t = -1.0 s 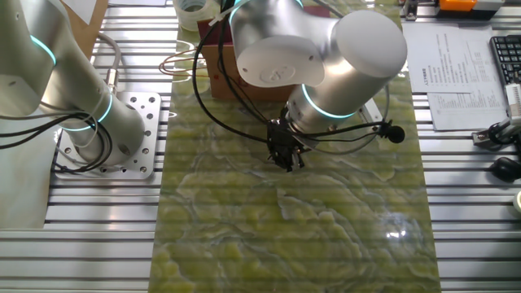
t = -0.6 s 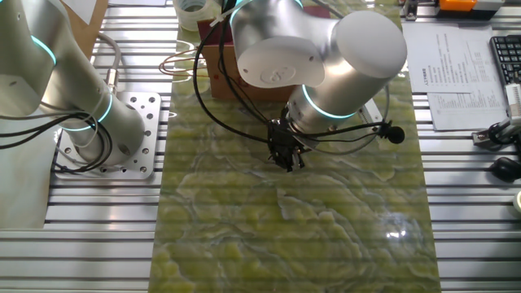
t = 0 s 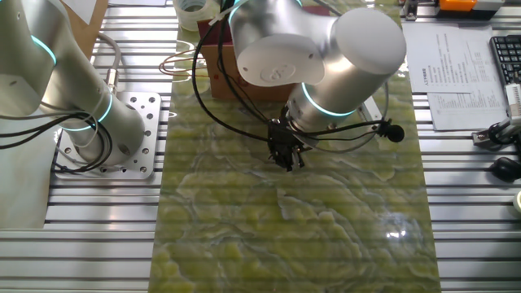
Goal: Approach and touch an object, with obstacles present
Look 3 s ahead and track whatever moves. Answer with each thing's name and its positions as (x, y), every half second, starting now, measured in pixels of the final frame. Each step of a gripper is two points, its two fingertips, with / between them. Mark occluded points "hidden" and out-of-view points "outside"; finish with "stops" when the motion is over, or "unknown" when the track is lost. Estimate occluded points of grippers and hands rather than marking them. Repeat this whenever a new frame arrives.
gripper: (273, 160)/(273, 160) (273, 160)/(273, 160) (275, 156)/(275, 156) (280, 158)/(280, 158) (307, 164)/(307, 164) (323, 164)/(323, 164) (332, 163)/(332, 163)

